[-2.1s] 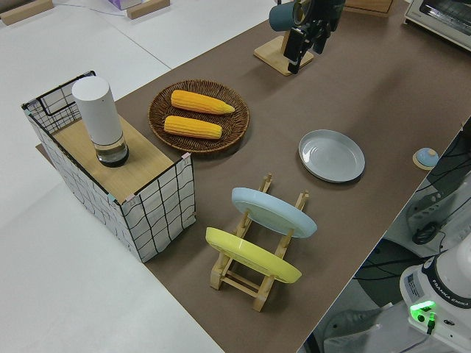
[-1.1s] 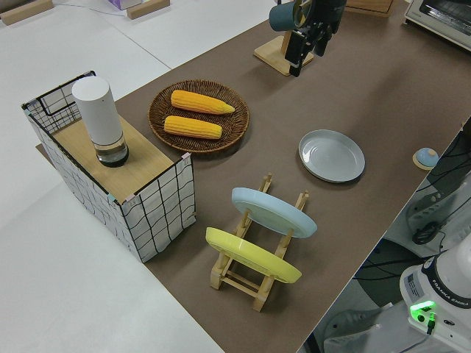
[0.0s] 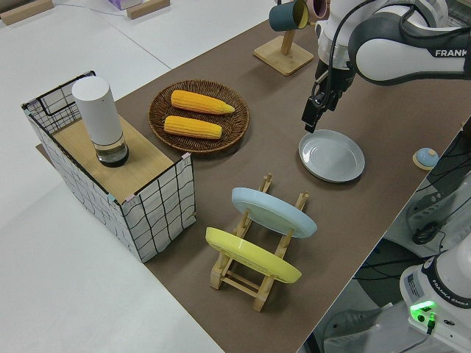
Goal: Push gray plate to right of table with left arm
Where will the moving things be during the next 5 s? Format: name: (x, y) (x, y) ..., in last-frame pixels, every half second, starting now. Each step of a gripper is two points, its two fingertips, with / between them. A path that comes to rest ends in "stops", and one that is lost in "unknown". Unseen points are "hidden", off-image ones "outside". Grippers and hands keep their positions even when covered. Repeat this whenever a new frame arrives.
gray plate: (332, 156) (332, 156) (332, 156) (332, 156) (332, 156) (334, 152) (337, 145) (341, 138) (355, 122) (370, 105) (379, 91)
black robot gripper: (310, 130)/(331, 109) (309, 144)/(330, 122) (309, 157)/(329, 136) (308, 169)/(327, 148) (306, 177)/(325, 156) (310, 175)/(325, 157) (318, 166)/(328, 154) (325, 157)/(330, 151) (342, 140)/(346, 136) (360, 123)/(363, 119) (370, 109)/(373, 105)

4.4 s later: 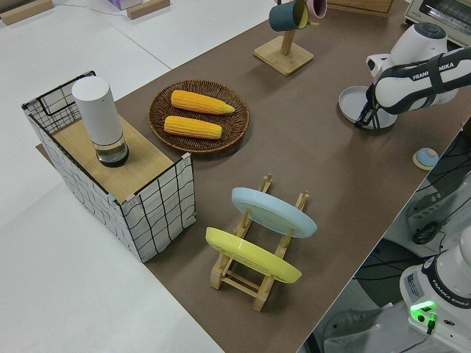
gray plate: (368, 107) (377, 94) (387, 80) (395, 68) stops
black robot gripper: (358, 126)/(361, 122) (368, 111)/(371, 108) (379, 97)/(382, 94) (388, 84)/(392, 80) (386, 87)/(395, 77) (384, 90)/(398, 74) (374, 85)/(388, 68) (363, 80)/(378, 61) (348, 80)/(364, 61) (330, 81)/(350, 62) (313, 82)/(335, 63)

